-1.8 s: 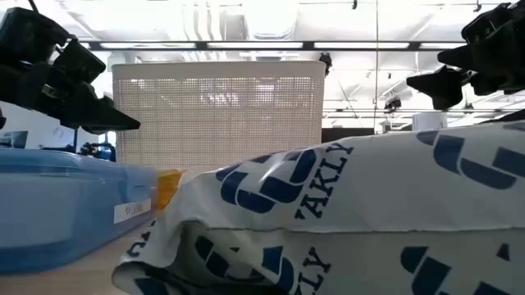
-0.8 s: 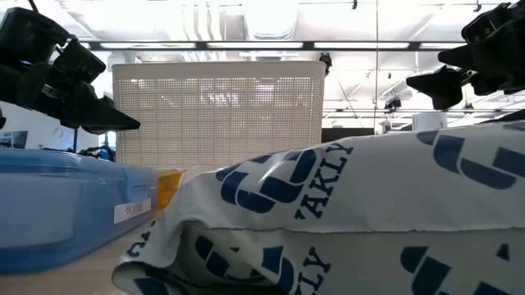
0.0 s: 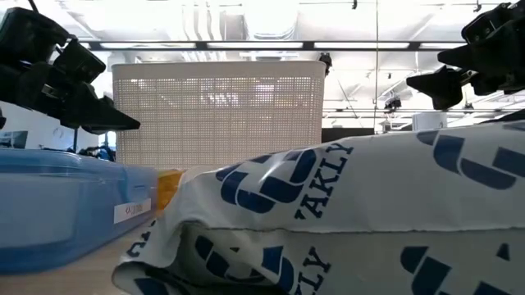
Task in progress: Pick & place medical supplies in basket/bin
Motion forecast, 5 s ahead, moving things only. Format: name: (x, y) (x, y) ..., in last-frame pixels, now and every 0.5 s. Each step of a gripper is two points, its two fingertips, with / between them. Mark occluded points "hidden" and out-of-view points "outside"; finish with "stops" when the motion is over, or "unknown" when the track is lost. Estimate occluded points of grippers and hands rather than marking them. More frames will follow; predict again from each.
white gauze roll: hidden hidden hidden hidden hidden hidden hidden hidden (375, 63) (307, 37) hidden
robot's left gripper: (133, 133)/(128, 131) (133, 133)/(128, 131) (133, 133)/(128, 131) (133, 133)/(128, 131) (133, 133)/(128, 131) (133, 133)/(128, 131) (133, 133)/(128, 131) (133, 133)/(128, 131) (133, 133)/(128, 131) (135, 128)/(133, 121) (134, 129)/(135, 119)
robot's right gripper: (435, 59)/(406, 82) (435, 58)/(406, 82) (420, 49)/(408, 96) (411, 21)/(401, 62) (385, 9)/(380, 50) (430, 93)/(457, 122) (437, 166)/(455, 177) (440, 180)/(452, 186) (397, 92)/(403, 103) (296, 19)/(303, 29) (256, 13)/(271, 32)

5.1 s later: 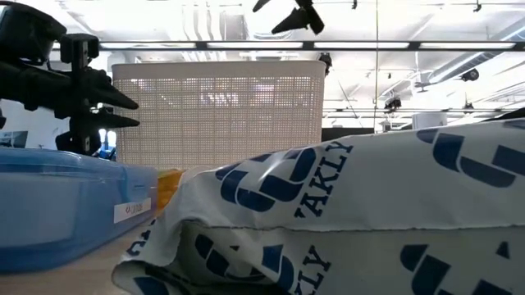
robot's left gripper: (134, 128)/(136, 117) (122, 125)/(126, 115) (96, 139)/(105, 130) (66, 146)/(83, 136) (104, 150)/(132, 140) (112, 154)/(138, 148) (117, 156)/(140, 151) (124, 162)/(149, 159) (113, 180)/(138, 178) (115, 186)/(139, 185) (122, 131)/(152, 128)
robot's right gripper: (256, 10)/(273, 30) (293, 24)/(315, 31) (309, 34)/(331, 37) (318, 36)/(341, 36) (333, 43)/(348, 40) (333, 44)/(346, 40) stops

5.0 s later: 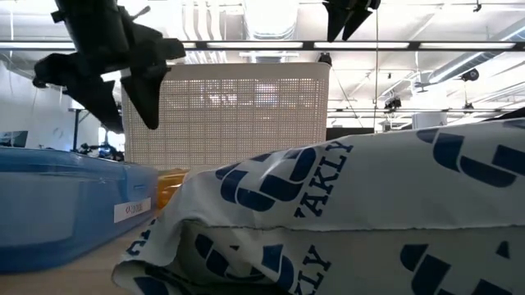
green bandage roll: hidden hidden hidden hidden (139, 179) (139, 179) hidden hidden hidden (162, 142) (207, 58)
robot's left gripper: (122, 131)/(152, 128) (92, 165)/(137, 159) (112, 183)/(156, 168) (114, 201)/(156, 186) (112, 175)/(143, 170) (120, 160)/(151, 160) (156, 163)/(172, 163) (153, 183)/(173, 179) (146, 190)/(163, 187) (156, 151)/(165, 146) (212, 36)/(222, 37)

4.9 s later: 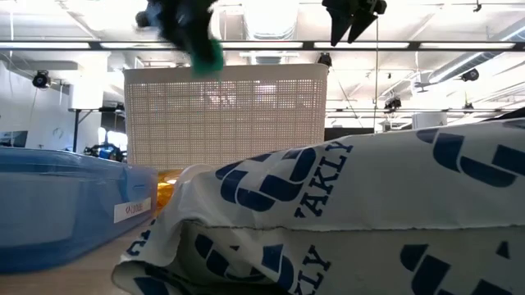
beige bandage roll: (203, 188) (203, 188) (203, 188) (204, 188) (204, 188) (204, 188) (201, 188) (199, 188) (177, 163) (156, 88) (214, 13)
robot's left gripper: (204, 59)/(213, 58) (216, 79)/(229, 80) (180, 63)/(182, 55) (181, 133)/(181, 138) (192, 153)/(193, 162) (182, 170)/(183, 180) (184, 152)/(185, 161) (187, 173)/(185, 181) (187, 190)/(186, 196) (175, 79)/(174, 74) (220, 73)/(226, 74)

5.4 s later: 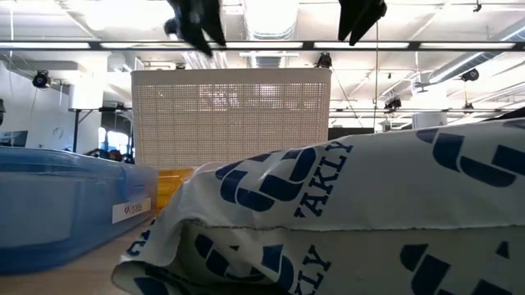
blue first aid kit: (70, 206) (70, 206) (70, 206) (70, 206) (81, 204) (91, 201) (94, 199) (95, 200) (90, 197) (75, 120) (72, 118)
white package with blue logos: (345, 220) (345, 220) (345, 220) (345, 220) (345, 220) (343, 218) (340, 216) (340, 210) stops
robot's left gripper: (211, 51)/(223, 44) (112, 31)/outside outside outside outside outside/(22, 57) outside outside outside/(15, 167) outside/(7, 151) outside/(7, 155)
robot's right gripper: (340, 42)/(349, 48) (352, 62)/(355, 75) (414, 52)/(415, 83) (388, 10)/(406, 86) (295, 5)/(330, 88) (178, 5)/(233, 100) (127, 103)/(204, 187) (151, 140)/(215, 196) (117, 107)/(177, 174) outside/(141, 46) outside/(148, 33)

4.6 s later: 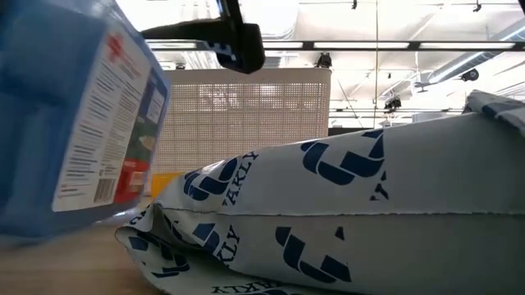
blue first aid kit: (75, 116) (71, 119) (79, 118) (92, 116) (107, 116) (148, 116) (185, 118) (190, 103) (228, 38) hidden hidden
robot's left gripper: outside/(10, 149) outside/(7, 155) (42, 131)/(57, 103) (66, 116)/(78, 88) (83, 101)/(93, 74) (102, 96)/(114, 70) (99, 117)/(111, 99) (15, 119)/(16, 84) outside (77, 113)/(95, 89) (153, 107)/(155, 111)
robot's right gripper: outside/(134, 30) outside/(175, 46) (140, 15)/(195, 77) outside/(170, 62) (123, 19)/(192, 86) (117, 22)/(189, 93) (129, 49)/(203, 116) (180, 85)/(219, 118) outside (254, 52)/(271, 64) (279, 17)/(293, 27)

